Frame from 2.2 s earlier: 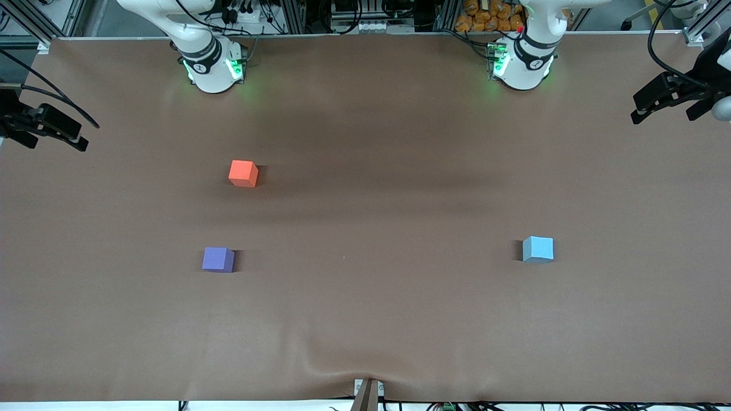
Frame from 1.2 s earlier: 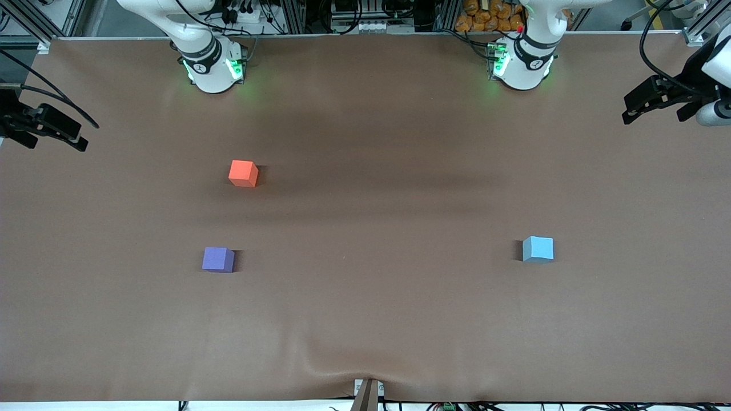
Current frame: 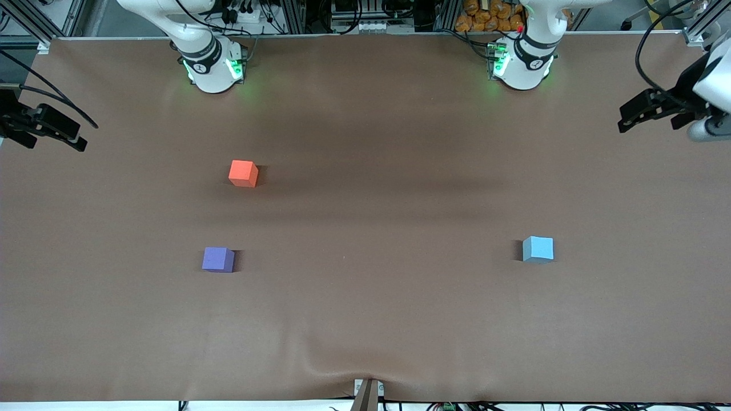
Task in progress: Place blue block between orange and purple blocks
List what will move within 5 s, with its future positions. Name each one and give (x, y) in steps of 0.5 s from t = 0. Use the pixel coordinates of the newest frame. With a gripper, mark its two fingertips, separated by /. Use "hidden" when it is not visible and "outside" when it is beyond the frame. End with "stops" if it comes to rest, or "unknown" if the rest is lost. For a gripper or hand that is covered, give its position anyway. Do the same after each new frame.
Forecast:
light blue block: (538, 249) (538, 249) (538, 249) (538, 249) (538, 249) (538, 249) (536, 249) (520, 250) (476, 246) (436, 241) hidden
robot's left gripper: (622, 129)/(670, 125) (590, 167)/(634, 165) (565, 213)/(602, 210) (547, 227)/(580, 225) (536, 239)/(568, 237) (528, 249)/(559, 246) (523, 249)/(552, 247) (513, 249)/(531, 248) (469, 244)/(486, 245) (399, 226)/(418, 226) (342, 206)/(360, 204)

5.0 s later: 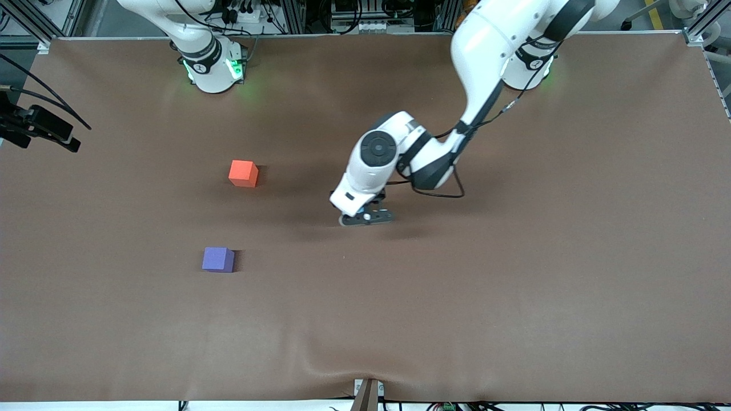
light blue block: hidden hidden hidden hidden (333, 213) (333, 213) (333, 213) (321, 213) (299, 213) (234, 217) (226, 219)
robot's left gripper: (344, 206)/(362, 204) (323, 208)/(340, 208) (312, 215)/(342, 215) (369, 220)/(406, 213) (513, 194)/(555, 184) (603, 151)/(647, 143) (604, 147)/(650, 138) (612, 133)/(662, 128) (622, 124)/(673, 124) (617, 122)/(667, 122) (616, 122)/(666, 122)
robot's right gripper: (30, 144)/(76, 147) (44, 152)/(89, 155) (73, 174)/(115, 175) (173, 197)/(209, 192) (255, 206)/(289, 203) (308, 208)/(339, 206) (322, 207)/(352, 206) (321, 214)/(345, 214) (284, 212)/(303, 213) (218, 217)/(236, 218) (213, 218)/(229, 218)

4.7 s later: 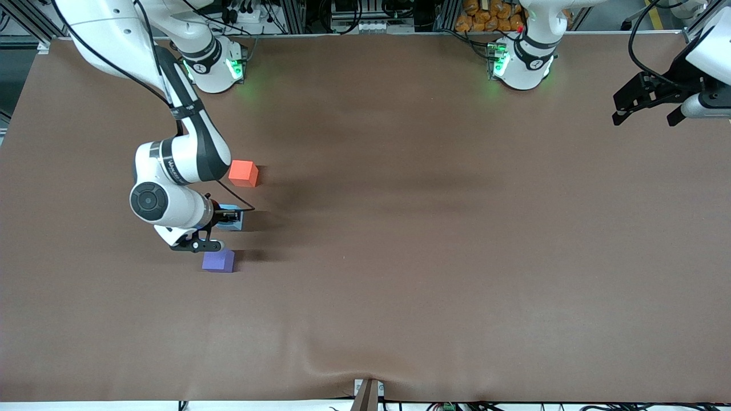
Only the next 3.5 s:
robot's right gripper: (217, 218)/(234, 218) (211, 220)/(227, 221) (216, 219)/(232, 219) (210, 216)/(236, 216) (159, 220)/(195, 221) (78, 184)/(125, 188) (41, 133)/(90, 139) (46, 135)/(93, 141)

